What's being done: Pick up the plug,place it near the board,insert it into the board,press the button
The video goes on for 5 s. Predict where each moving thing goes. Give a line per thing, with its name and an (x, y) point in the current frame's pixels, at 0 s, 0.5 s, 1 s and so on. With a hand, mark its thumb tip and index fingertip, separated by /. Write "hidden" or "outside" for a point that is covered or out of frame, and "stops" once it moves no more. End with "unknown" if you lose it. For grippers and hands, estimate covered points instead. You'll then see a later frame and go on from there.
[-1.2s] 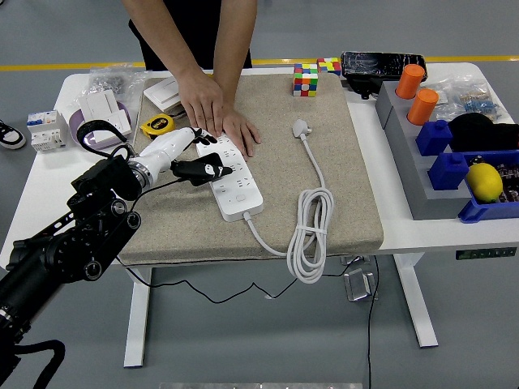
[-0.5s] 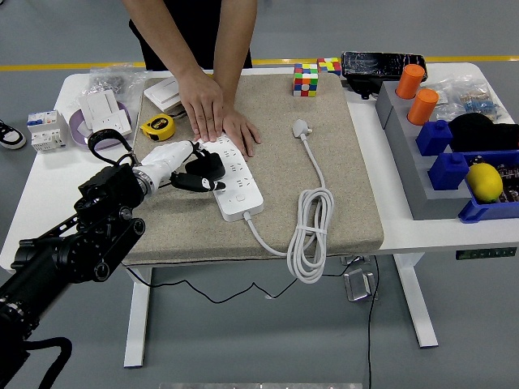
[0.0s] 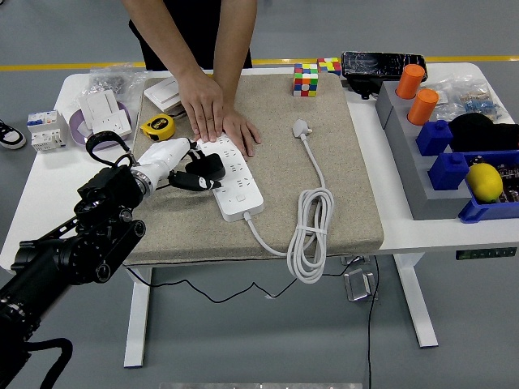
black power adapter plug: (205, 167) (205, 167) (204, 166) (205, 165) (196, 159) (171, 153) (160, 177) (162, 181) (162, 186) stops
white and black robot hand: (220, 185)/(201, 158) (212, 182)/(195, 161) (212, 180)/(192, 162) (211, 178)/(192, 161) (203, 172)/(183, 156) (182, 166)/(159, 152) (170, 188)/(147, 172) (172, 190)/(152, 173) (160, 180)/(153, 155) (123, 130)/(128, 113) (35, 106)/(41, 75)
human hand on the left: (221, 113)/(219, 135) (221, 113)/(219, 135) (221, 113)/(219, 135) (221, 113)/(219, 135) (221, 113)/(219, 135) (220, 113)/(220, 135) (220, 113)/(219, 135) (220, 113)/(219, 135) (220, 113)/(219, 135) (220, 113)/(219, 135) (214, 83)/(214, 105)

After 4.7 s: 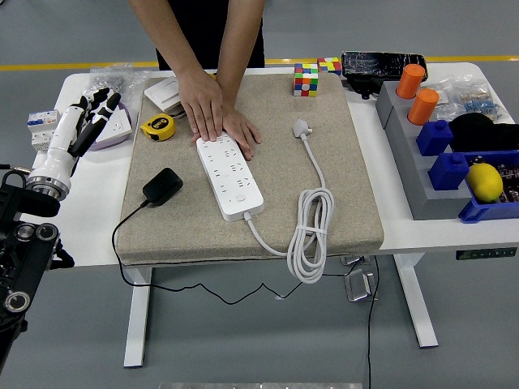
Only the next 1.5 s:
white and black robot hand: (108, 110)/(118, 96) (22, 117)/(29, 83) (2, 132)/(10, 95) outside
human hand on the left: (220, 113)/(219, 135) (203, 63)/(204, 78) (182, 41)/(185, 46) (176, 53)/(179, 58)
human hand on the right: (192, 142)/(249, 159) (208, 104)/(243, 120) (228, 49)/(232, 57) (221, 41)/(226, 46)

